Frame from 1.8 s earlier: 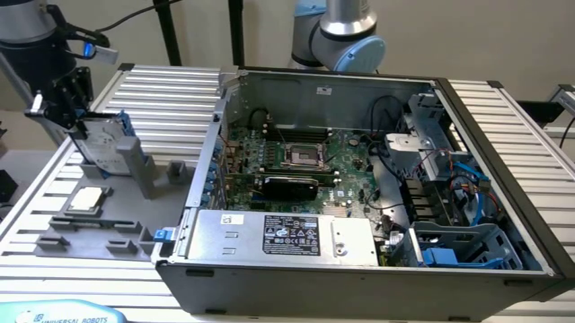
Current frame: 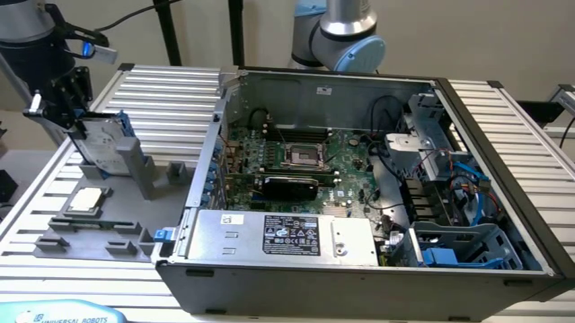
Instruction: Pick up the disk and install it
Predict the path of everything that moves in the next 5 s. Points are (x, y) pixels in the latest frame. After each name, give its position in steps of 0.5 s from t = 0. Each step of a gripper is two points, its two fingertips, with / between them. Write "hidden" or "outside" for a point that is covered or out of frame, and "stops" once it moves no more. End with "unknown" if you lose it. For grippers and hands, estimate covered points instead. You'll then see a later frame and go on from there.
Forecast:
hard disk in blue caddy: (111, 147) (105, 139) (100, 131) (94, 120) (89, 109) (87, 97) (90, 84) (93, 72) (102, 62) (115, 54) (128, 46)
gripper: (89, 129)/(83, 138) (85, 123)/(79, 132) (80, 113)/(73, 122) (74, 102)/(66, 110) (68, 90)/(60, 99) (63, 78)/(55, 86) (64, 64)/(55, 73) (71, 50)/(62, 59) (81, 37)/(73, 45) (92, 24)/(85, 32) (105, 15)/(98, 22)

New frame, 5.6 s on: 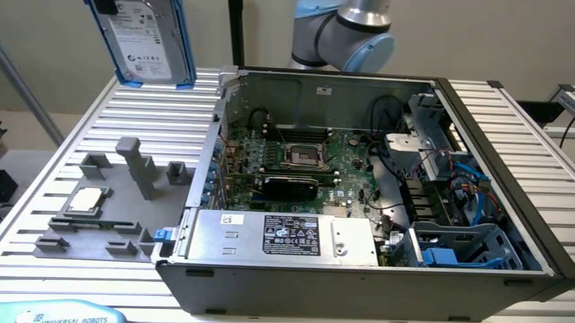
hard disk in blue caddy: (144, 37) (160, 38) (176, 40) (192, 42) (209, 45) (227, 48) (244, 51) (263, 54) (282, 57) (303, 60) (324, 64)
gripper: (123, 7)/(116, 15) (139, 8)/(133, 16) (156, 11)/(150, 19) (173, 14)/(168, 22) (190, 17)/(186, 25) (207, 20)/(204, 29) (226, 23)/(223, 33) (244, 27)/(242, 36) (263, 31)/(262, 40) (282, 34)/(281, 44) (302, 38)/(302, 48)

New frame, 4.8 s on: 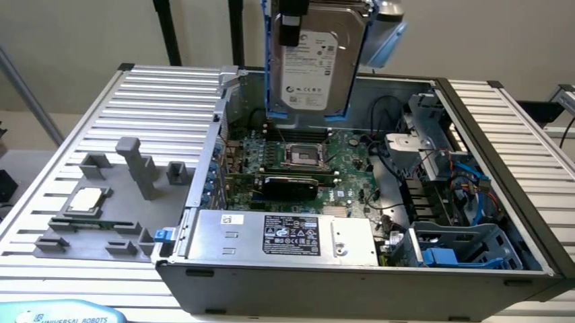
hard disk in blue caddy: (315, 62) (337, 67) (358, 72) (375, 78) (392, 85) (409, 94) (427, 104) (445, 116) (464, 128) (479, 140) (492, 152)
gripper: (294, 37)/(294, 47) (314, 41)/(315, 51) (334, 45)/(336, 56) (352, 51)/(355, 63) (366, 59)/(370, 71) (382, 67)/(387, 80) (399, 76)/(404, 90) (415, 87)/(422, 102) (430, 101)/(438, 117) (449, 118)/(459, 136) (471, 129)/(481, 147)

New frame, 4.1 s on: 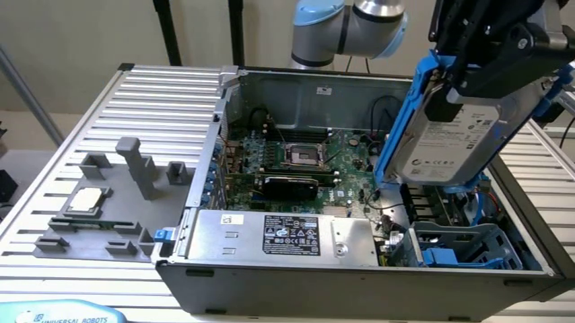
hard disk in blue caddy: (468, 131) (481, 143) (494, 155) (508, 166) (511, 170) (511, 172) (512, 173) (512, 175) (509, 178) (506, 182) (504, 187)
gripper: (433, 104)/(441, 121) (454, 120)/(464, 138) (475, 131)/(486, 149) (495, 140)/(507, 159) (499, 145)/(510, 164) (499, 145)/(510, 164) (499, 145)/(510, 164) (498, 146)/(510, 164) (493, 150)/(505, 168) (490, 154)/(501, 173) (488, 160)/(500, 178)

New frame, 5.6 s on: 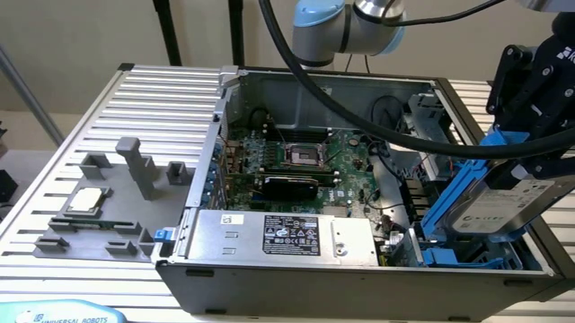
hard disk in blue caddy: (500, 192) (498, 195) (497, 197) (495, 199) (493, 201) (491, 202) (489, 203) (487, 205) (484, 209) (480, 213) (477, 217)
gripper: (486, 166)/(497, 184) (484, 169)/(495, 187) (481, 172)/(493, 190) (480, 174)/(491, 192) (478, 176)/(489, 194) (476, 177)/(486, 196) (473, 177)/(483, 195) (471, 179)/(481, 196) (469, 182)/(479, 200) (465, 187)/(474, 204) (461, 192)/(470, 209)

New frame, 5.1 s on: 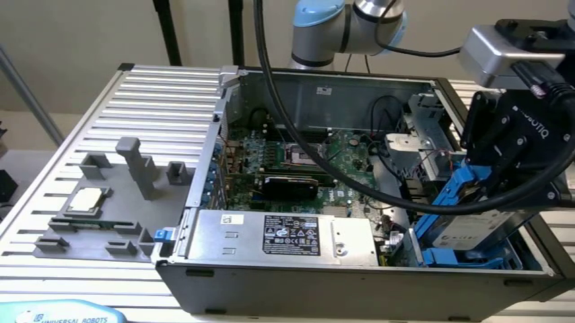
hard disk in blue caddy: (476, 218) (473, 223) (468, 227) (464, 231) (462, 235) (459, 239) (456, 247) (453, 255) stops
gripper: (460, 193)/(469, 210) (456, 198)/(464, 215) (452, 202)/(460, 220) (449, 207)/(457, 224) (445, 211)/(453, 228) (443, 214)/(450, 231) (441, 216)/(449, 234) (440, 214)/(450, 237) (445, 212)/(455, 235) (449, 210)/(460, 233) (451, 216)/(456, 228)

